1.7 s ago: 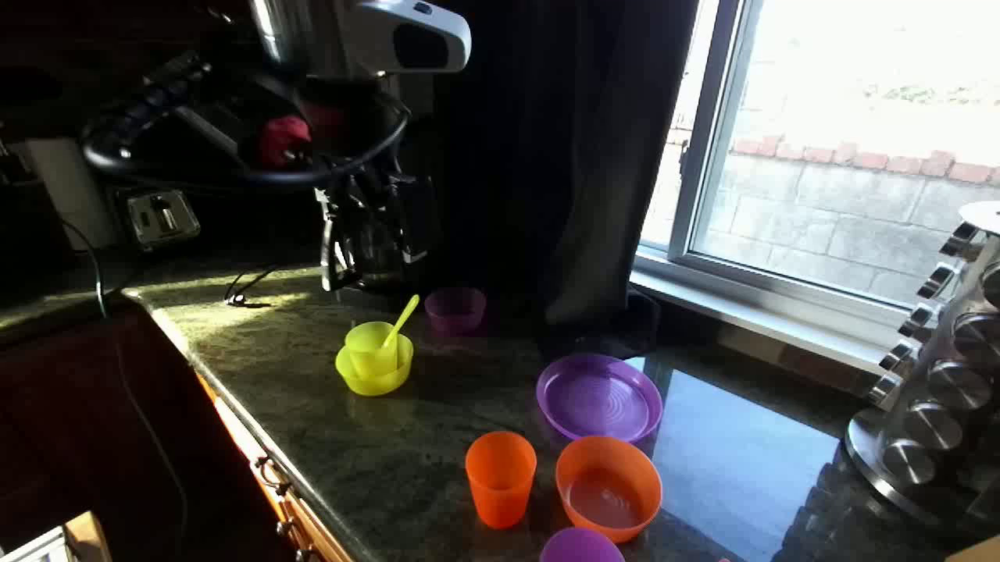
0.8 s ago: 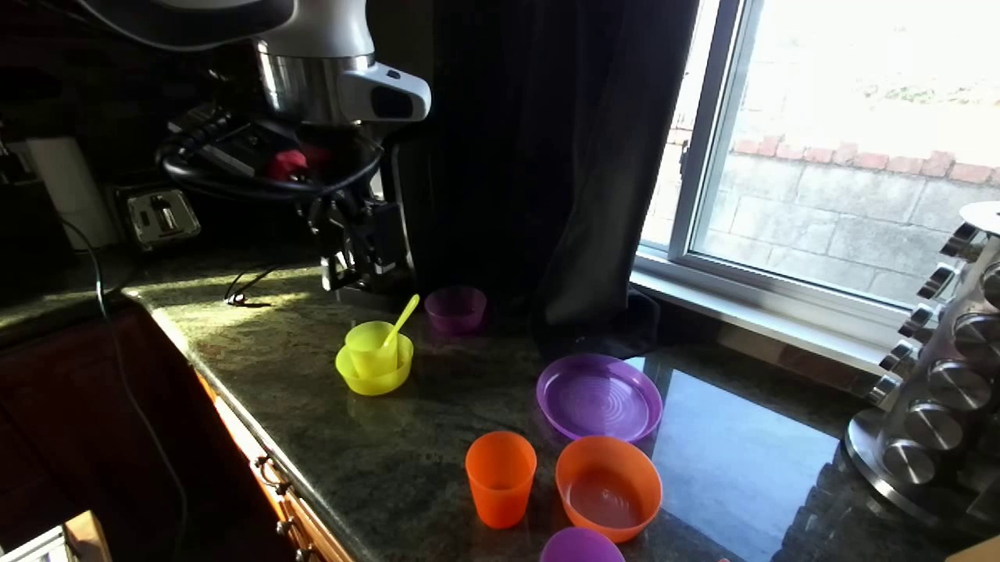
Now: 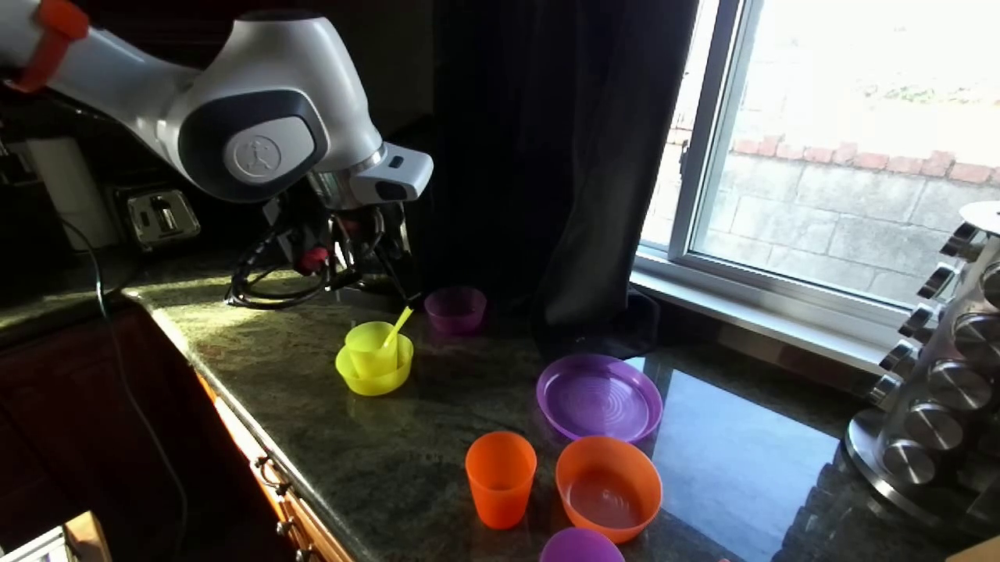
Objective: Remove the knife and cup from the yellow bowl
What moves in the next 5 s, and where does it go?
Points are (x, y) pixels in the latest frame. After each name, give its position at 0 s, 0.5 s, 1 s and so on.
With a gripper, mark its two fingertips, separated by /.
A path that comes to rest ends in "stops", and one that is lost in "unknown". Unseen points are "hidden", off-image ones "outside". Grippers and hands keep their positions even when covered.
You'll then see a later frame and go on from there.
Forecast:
yellow plastic knife: (392, 334) (392, 334) (392, 334) (392, 334) (392, 334) (392, 334) (392, 334) (392, 334) (393, 335) (393, 329) (386, 297)
gripper: (417, 304)/(392, 273) (416, 316)/(393, 284) (415, 316)/(394, 285) (408, 325)/(389, 294) (406, 331)/(392, 304) (402, 324)/(398, 316) (405, 330)/(392, 309) (405, 336)/(392, 313) (404, 333)/(400, 328) (403, 328)/(401, 325) (398, 290)/(396, 287)

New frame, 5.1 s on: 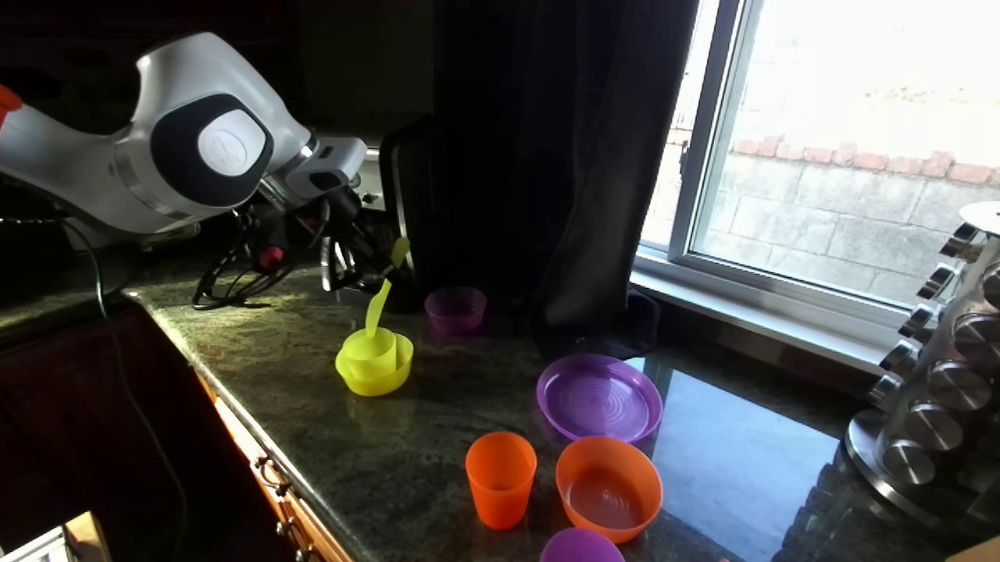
yellow plastic knife: (384, 287) (387, 278) (370, 306) (374, 344) (406, 372) (420, 388) (430, 408) stops
gripper: (397, 278)/(395, 276) (402, 265)/(399, 262) (389, 299)/(387, 296) (398, 336)/(395, 332) (429, 360)/(426, 357) (446, 379)/(442, 376) (453, 386)/(447, 381) (466, 392)/(440, 371) (458, 356)/(421, 333) (433, 338)/(389, 320) (424, 348)/(375, 332)

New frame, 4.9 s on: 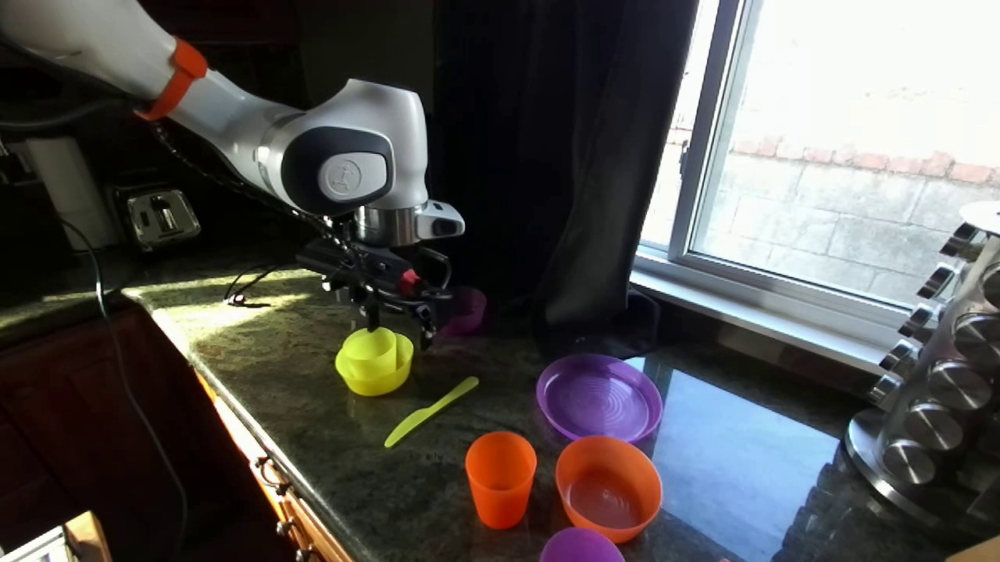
yellow plastic cup: (370, 356) (370, 356) (367, 355) (365, 348) (362, 326) (370, 302) (392, 300) (412, 315) (426, 330) (431, 340) (433, 347)
gripper: (425, 347)/(377, 330) (413, 358)/(379, 348) (389, 362)/(385, 361) (387, 355)/(385, 355) (386, 328)/(384, 327) (392, 301)/(389, 300) (412, 301)/(410, 300) (428, 319)/(427, 318) (439, 340)/(438, 338) (443, 348)/(442, 347) (444, 357)/(443, 356)

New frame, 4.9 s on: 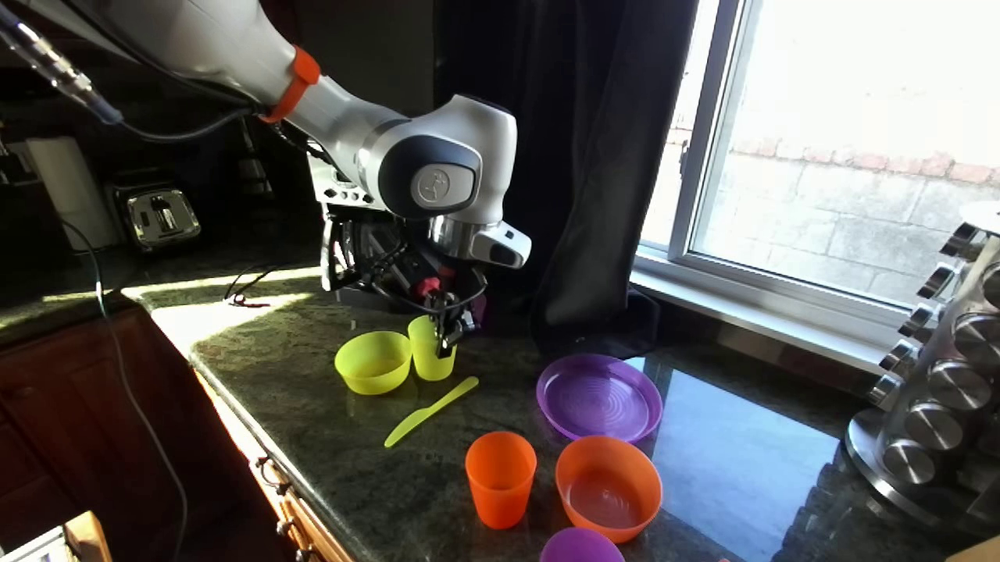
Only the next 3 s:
gripper: (444, 356)/(443, 355) (445, 362)/(444, 360) (456, 367)/(443, 348) (465, 360)/(442, 327) (462, 336)/(435, 307) (453, 317)/(418, 293) (441, 307)/(405, 282)

